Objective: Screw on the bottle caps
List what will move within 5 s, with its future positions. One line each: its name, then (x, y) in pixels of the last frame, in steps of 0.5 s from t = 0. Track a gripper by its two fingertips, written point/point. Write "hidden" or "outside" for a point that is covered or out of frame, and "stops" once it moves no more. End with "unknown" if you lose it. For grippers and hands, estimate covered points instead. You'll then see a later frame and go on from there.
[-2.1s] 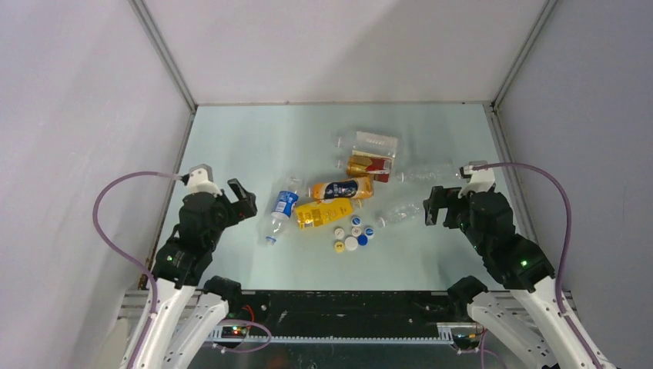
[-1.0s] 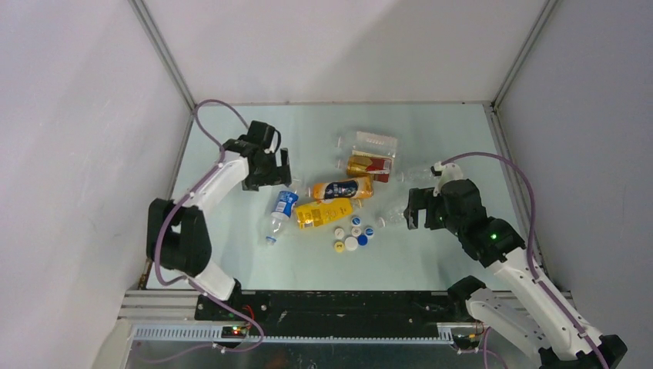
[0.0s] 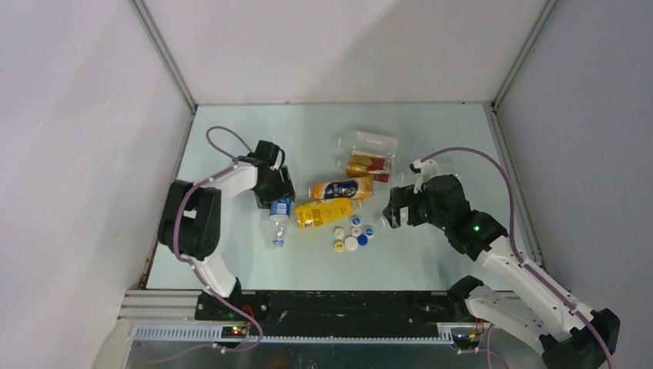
clear bottle with blue label: (280, 212) (273, 199) (283, 193) (291, 188) (294, 185) (317, 186) (333, 194) (338, 203) (334, 206) (333, 209) (328, 210)
robot's left gripper: (274, 207)/(293, 200) (267, 194)/(279, 181) (280, 191)/(283, 177) (288, 183)/(288, 169) (292, 183)/(291, 168) (283, 183)/(296, 161) (286, 171)/(310, 189) (320, 187)/(331, 219) (328, 188)/(337, 221) (333, 195)/(340, 223) (333, 201)/(338, 223)
robot's right gripper: (384, 212)/(411, 203) (342, 215)/(363, 199) (315, 216)/(333, 198) (313, 215)/(326, 204) (316, 207)/(323, 202) (339, 198)/(345, 194) (369, 204)/(375, 199) (372, 207)/(377, 202) (368, 211)/(372, 205) (364, 214)/(369, 208) (359, 216)/(370, 201)

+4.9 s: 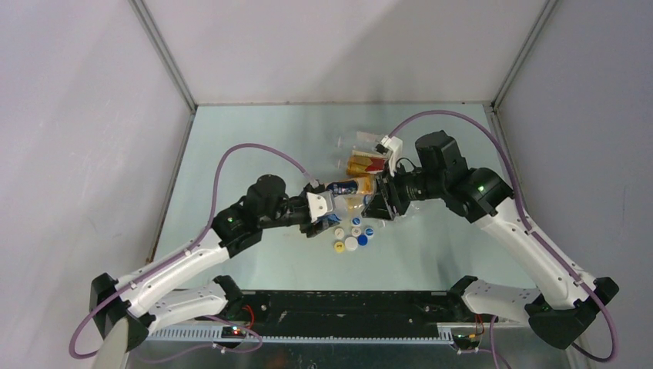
clear bottle with blue label: (330, 210) (322, 211) (289, 204) (283, 199) (281, 197) (281, 197) (284, 199) (302, 201) (318, 206) (329, 215) (334, 220)
solid blue cap: (362, 240) (362, 240) (362, 240) hidden hidden (359, 243) (361, 245) (369, 209) (372, 195) (371, 204) (369, 209)
robot's left gripper: (334, 200)/(339, 222) (318, 206)/(326, 224) (287, 200)/(299, 212) (277, 198)/(290, 209) (275, 198)/(287, 207) (275, 198)/(287, 207) (278, 200)/(289, 209) (290, 207)/(299, 219) (316, 206)/(321, 221) (326, 217)/(328, 232) (328, 218)/(330, 234)
robot's right gripper: (362, 213)/(368, 205) (364, 202)/(374, 192) (355, 226)/(369, 221) (358, 247)/(371, 240) (359, 245)/(370, 239) (353, 241)/(361, 237) (358, 244)/(365, 240) (366, 203)/(371, 198) (372, 195)/(375, 186) (370, 207)/(370, 196) (367, 213)/(366, 202)

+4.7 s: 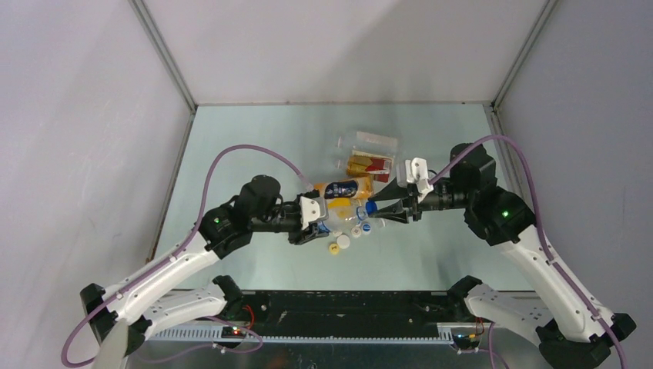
clear bottle with blue label: (335, 219) (334, 220) (334, 221) (335, 219) (336, 218) (334, 211) (331, 202) (330, 198) (330, 196) (327, 197) (327, 203)
solid blue cap: (370, 208) (368, 211) (366, 211) (366, 208) (365, 203) (364, 194) (356, 187) (353, 183) (351, 180) (347, 181) (349, 187)
robot's left gripper: (327, 218)/(329, 234) (329, 219)/(330, 234) (330, 218)/(332, 233) (333, 220)/(334, 234) (339, 220)/(339, 234) (336, 211)/(338, 224) (331, 202)/(335, 214) (327, 191)/(333, 202) (323, 186)/(330, 196) (317, 185)/(325, 194) (328, 204)/(331, 215)
robot's right gripper: (369, 211)/(368, 200) (366, 214)/(365, 204) (366, 214)/(364, 203) (366, 213)/(364, 202) (365, 207)/(363, 197) (362, 198)/(362, 188) (353, 188)/(356, 182) (350, 176)/(356, 175) (350, 172)/(358, 174) (348, 174)/(363, 166) (370, 196)/(373, 173)

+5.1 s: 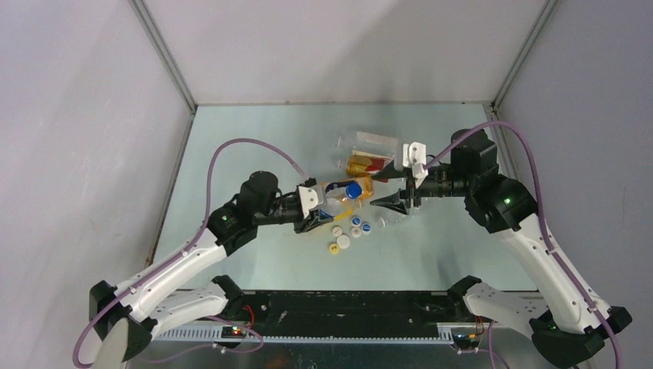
solid blue cap: (353, 191) (356, 203) (356, 203) (358, 202) (358, 195) (357, 182) (359, 199) (363, 213) (364, 215) (361, 210) (354, 196)
robot's left gripper: (331, 207)/(333, 218) (331, 217)/(332, 229) (331, 216)/(332, 228) (332, 216)/(332, 228) (327, 200)/(330, 211) (319, 180)/(323, 190) (322, 202)/(323, 213) (327, 216)/(327, 227) (328, 217)/(328, 228) (328, 216)/(328, 227) (314, 195)/(316, 206)
robot's right gripper: (370, 200)/(371, 178) (364, 208)/(362, 189) (360, 211)/(358, 194) (359, 209)/(357, 197) (357, 198)/(360, 189) (354, 176)/(360, 176) (370, 204)/(374, 182) (370, 221)/(367, 199) (368, 223)/(364, 207) (366, 218)/(364, 207) (353, 197)/(358, 194)

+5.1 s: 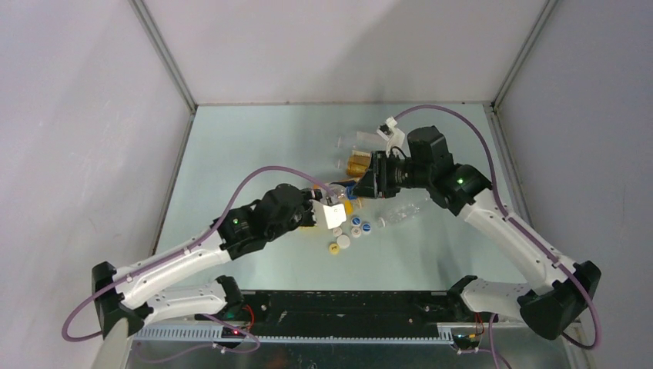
clear bottle with blue label: (325, 203) (321, 200) (322, 204) (324, 209) (325, 208) (328, 204) (325, 206) (328, 214) (329, 217) (329, 216) (330, 211)
solid blue cap: (352, 192) (353, 193) (356, 201) (359, 209) (358, 205) (356, 191) (354, 201) (361, 215) (362, 219) (361, 212) (360, 199)
robot's left gripper: (312, 192)/(314, 203) (313, 195)/(315, 206) (326, 214)/(325, 225) (327, 216)/(326, 227) (321, 208)/(322, 219) (313, 190)/(316, 200) (316, 202)/(317, 213) (326, 219)/(325, 230) (326, 221)/(325, 233) (320, 212)/(321, 223) (320, 194)/(323, 205)
robot's right gripper: (351, 192)/(356, 191) (364, 197)/(370, 179) (368, 218)/(365, 197) (364, 220)/(362, 207) (358, 210)/(359, 200) (353, 187)/(358, 186) (366, 201)/(370, 181) (367, 226)/(363, 207) (365, 225)/(362, 214) (354, 208)/(357, 200) (360, 186)/(370, 181)

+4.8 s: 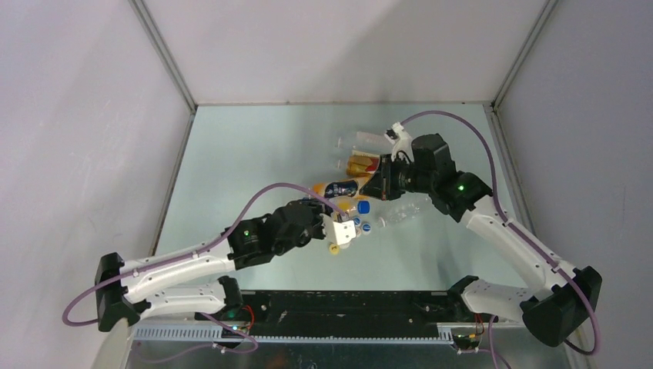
clear bottle with blue label: (333, 217) (327, 201) (329, 197) (330, 196) (332, 196) (344, 190) (398, 163) (468, 150) (477, 149) (486, 149) (486, 149)
solid blue cap: (363, 207) (354, 187) (355, 178) (356, 174) (357, 172) hidden hidden hidden hidden hidden hidden
robot's left gripper: (322, 200)/(324, 210) (322, 196)/(327, 206) (336, 194)/(342, 204) (337, 192)/(343, 201) (339, 193)/(345, 203) (336, 189)/(347, 206) (287, 163)/(314, 185) (222, 160)/(256, 166) (222, 163)/(256, 168) stops
robot's right gripper: (360, 191)/(360, 191) (360, 180)/(371, 169) (345, 185)/(356, 174) (346, 176)/(352, 170) (341, 171)/(351, 163) (341, 168)/(348, 162) (392, 133)/(401, 130) (485, 114)/(496, 115) (497, 116)/(507, 118) (497, 117)/(507, 119) (492, 120)/(508, 123)

